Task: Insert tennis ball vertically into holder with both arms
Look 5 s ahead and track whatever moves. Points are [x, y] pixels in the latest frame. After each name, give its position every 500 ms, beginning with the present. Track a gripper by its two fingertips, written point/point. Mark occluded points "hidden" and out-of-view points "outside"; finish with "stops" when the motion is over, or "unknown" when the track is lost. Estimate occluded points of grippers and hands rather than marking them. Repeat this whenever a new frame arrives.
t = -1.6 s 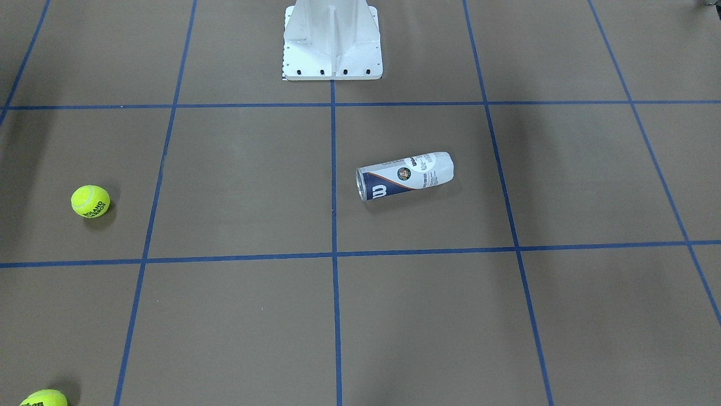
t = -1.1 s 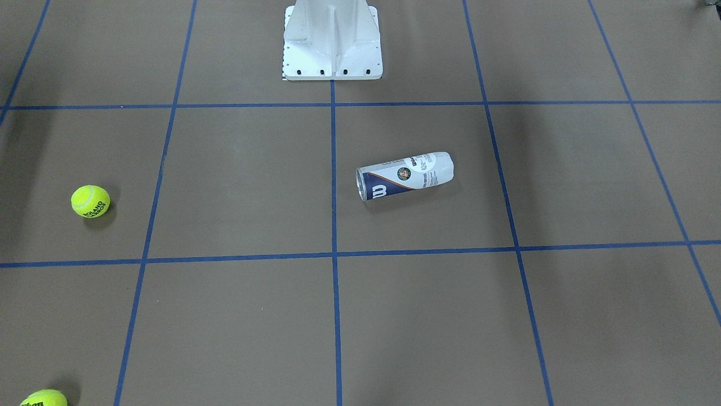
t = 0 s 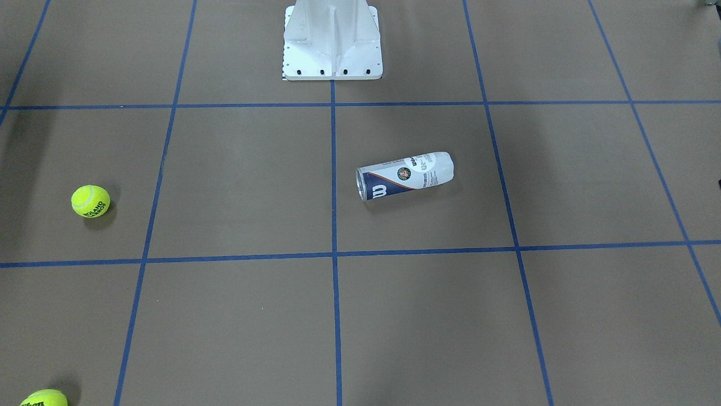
robot's left gripper: outside [604, 228]/[558, 194] [457, 199]/[425, 160] [400, 185]/[381, 149] [375, 189]/[362, 155] [371, 195]/[358, 162] [367, 198]/[356, 166] [367, 199]/[356, 168] stops

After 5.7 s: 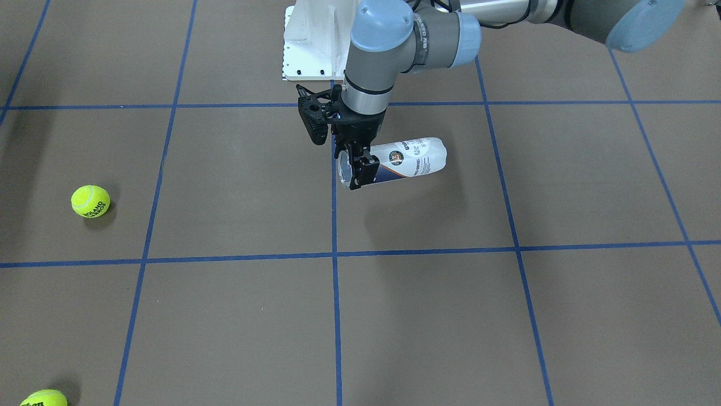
clear tennis ball can: [392, 161] [379, 166] [366, 170] [360, 174] [357, 172] [357, 175] [359, 179] stops
robot's left gripper: [354, 185]/[341, 158] [335, 176]/[307, 148] [363, 170]/[330, 138] [380, 177]/[350, 144] [372, 165]/[343, 134] [370, 171]/[342, 142] [371, 173]/[343, 146] [372, 173]/[344, 146] [374, 173]/[341, 141] [369, 153]/[334, 118] [427, 136]/[384, 103]

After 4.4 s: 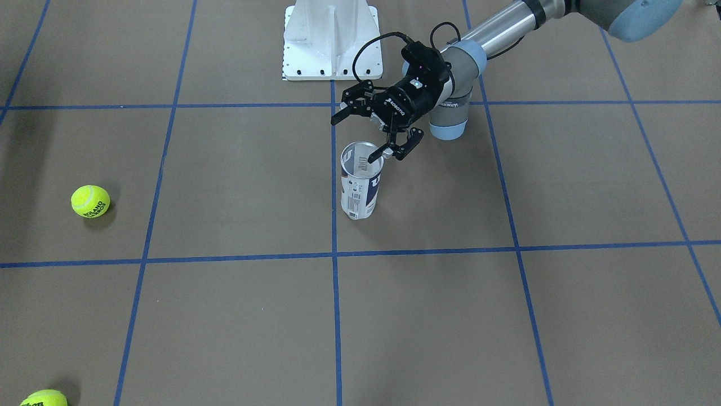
robot's left gripper: [369, 156]/[334, 121] [415, 136]/[373, 103] [485, 148]/[443, 117] [472, 163]/[440, 134] [470, 167]/[438, 138] [470, 168]/[439, 140] [471, 169]/[439, 142] [472, 171]/[440, 143] [472, 171]/[440, 144] [471, 171]/[439, 144] [460, 175]/[429, 148]
robot's right gripper: outside outside outside outside [18, 181]/outside [95, 198]/[51, 202] [108, 206]/[65, 210] [109, 207]/[66, 211] [114, 203]/[72, 207] [111, 203]/[77, 206] [102, 197]/[72, 202]

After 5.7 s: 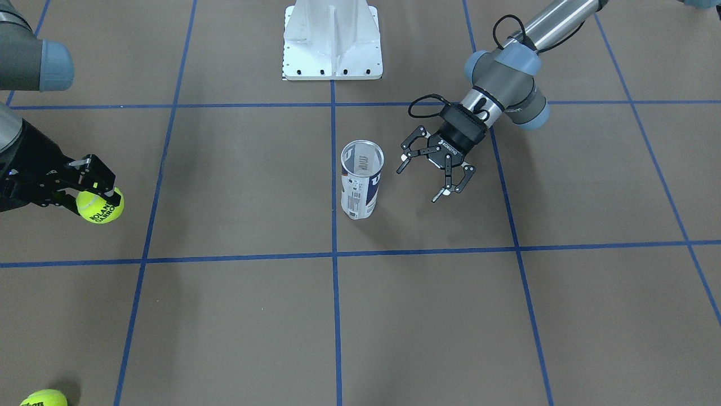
yellow tennis ball: [100, 204] [122, 203] [144, 202] [145, 201] [147, 201] [150, 199] [167, 187] [185, 176] [231, 155] [301, 127] [332, 130]
robot's left gripper: [430, 200]/[399, 173] [411, 189]/[380, 164] [388, 191]/[357, 166] [384, 196]/[353, 172] [382, 199]/[350, 174] [378, 201]/[346, 177] [369, 206]/[337, 182] [367, 209]/[337, 186] stops
robot's right gripper: [118, 204]/[86, 212] [141, 204]/[109, 212] [163, 201]/[131, 209] [165, 200]/[134, 208] [166, 200]/[134, 208] [166, 200]/[134, 208] [167, 199]/[136, 207] [184, 185]/[152, 195] [257, 148]/[227, 160] [325, 122]/[294, 136] [351, 129]/[318, 143]

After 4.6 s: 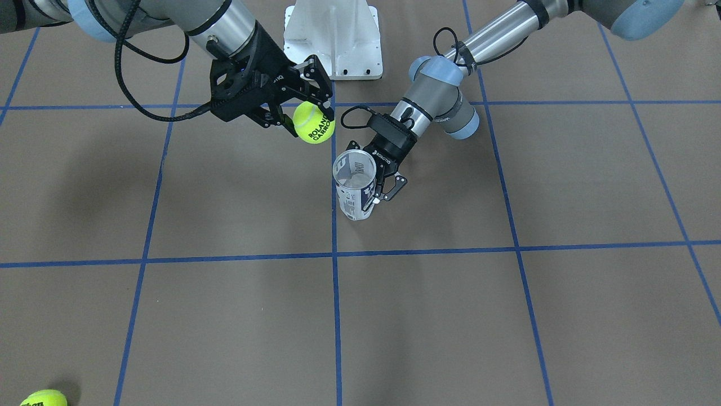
yellow tennis ball: [313, 122] [334, 133] [345, 150] [351, 155] [355, 156] [357, 164] [356, 183] [357, 190] [358, 191] [359, 194] [357, 203]
robot's right gripper: [332, 120]/[301, 135] [353, 133]/[320, 147] [365, 150]/[332, 163] [371, 158]/[337, 170] [376, 157]/[343, 168] [379, 153]/[339, 167] [382, 149]/[335, 165] [381, 147]/[333, 165] [374, 154]/[326, 171] [341, 177]/[292, 192] [267, 224]/[217, 237]

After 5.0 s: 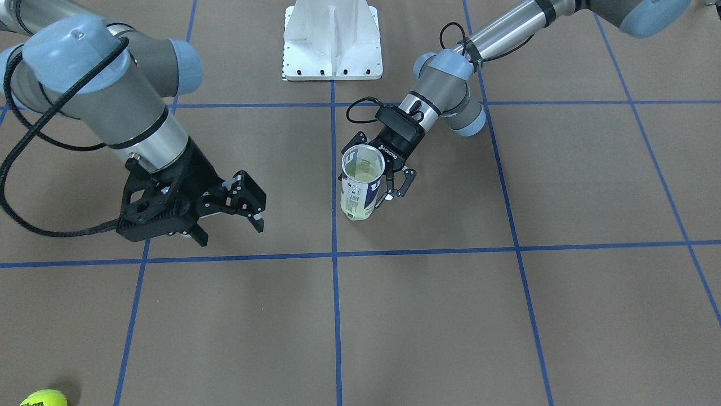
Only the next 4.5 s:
clear tennis ball can: [360, 183] [360, 182] [366, 183] [370, 184] [371, 185] [373, 186] [375, 187] [375, 187] [371, 185] [368, 184]
yellow tennis ball: [44, 404] [44, 404] [44, 404] [44, 404] [44, 404] [44, 404] [44, 404] [53, 402] [75, 396] [95, 391]
robot's right gripper: [264, 226]/[213, 240] [163, 304]/[106, 315] [86, 360]/[25, 376] [48, 386]/outside [59, 398]/outside [69, 398]/outside [68, 398]/outside [62, 405]/outside outside [118, 381]/[71, 394]

